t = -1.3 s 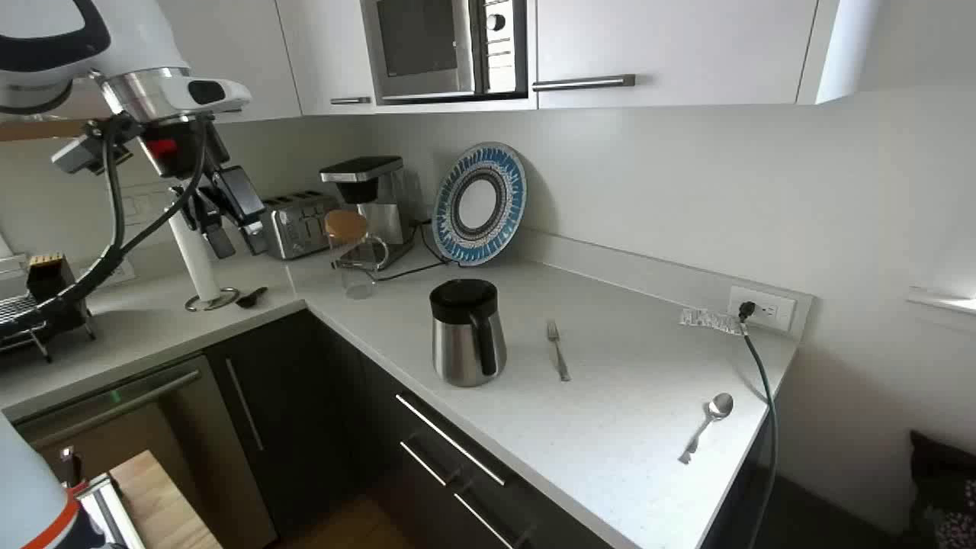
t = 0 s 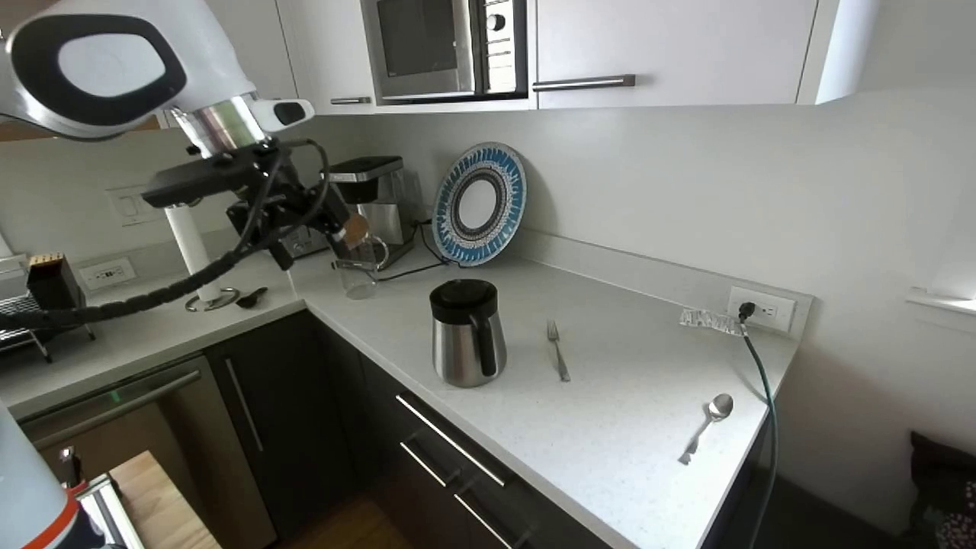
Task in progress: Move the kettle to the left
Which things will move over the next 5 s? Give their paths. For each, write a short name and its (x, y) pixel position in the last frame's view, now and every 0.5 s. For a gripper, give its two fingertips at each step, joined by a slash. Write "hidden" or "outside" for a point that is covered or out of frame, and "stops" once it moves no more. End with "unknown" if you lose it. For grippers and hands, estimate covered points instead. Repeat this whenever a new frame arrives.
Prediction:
steel kettle with black lid: (467, 332) (467, 332) (467, 332) (467, 332) (467, 332) (467, 332) (467, 332) (469, 331) (472, 328) (474, 325) (469, 307)
gripper: (345, 257)/(294, 268) (411, 282)/(357, 292) (424, 282)/(370, 293) (429, 295)/(375, 302) (446, 309)/(392, 314) (464, 315)/(412, 319) (483, 316)/(433, 321) (492, 316)/(450, 322) (488, 325)/(470, 328) (484, 321)/(468, 323) (476, 302)/(461, 303)

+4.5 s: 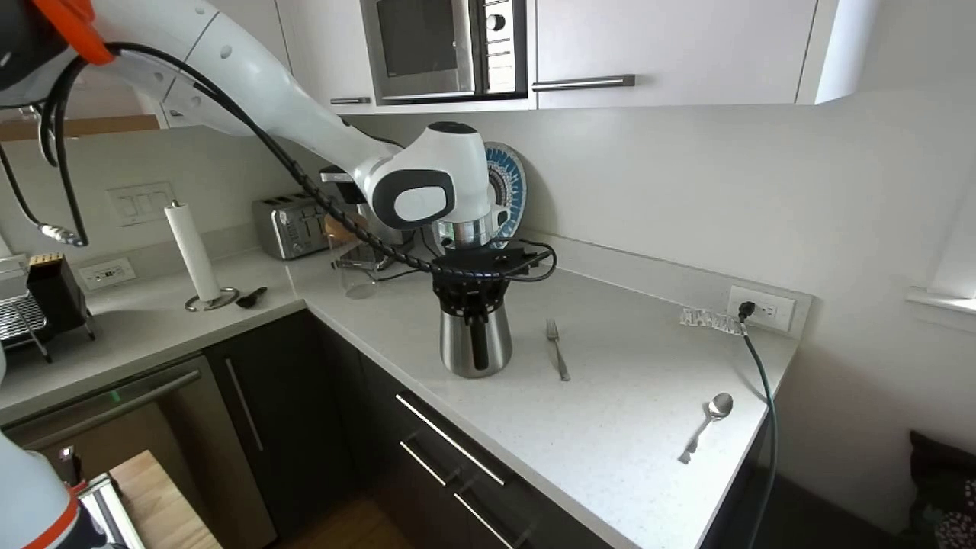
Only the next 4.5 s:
steel kettle with black lid: (474, 326) (469, 308) (464, 292) (459, 284) (459, 283) (457, 281) (452, 275) stops
gripper: (485, 321)/(468, 324) (476, 303)/(461, 305) (466, 283)/(453, 284) (462, 275)/(450, 276) (463, 275)/(450, 276) (460, 273)/(447, 274) (456, 266)/(444, 267) (461, 257)/(441, 260) (463, 256)/(429, 259) (456, 263)/(418, 262)

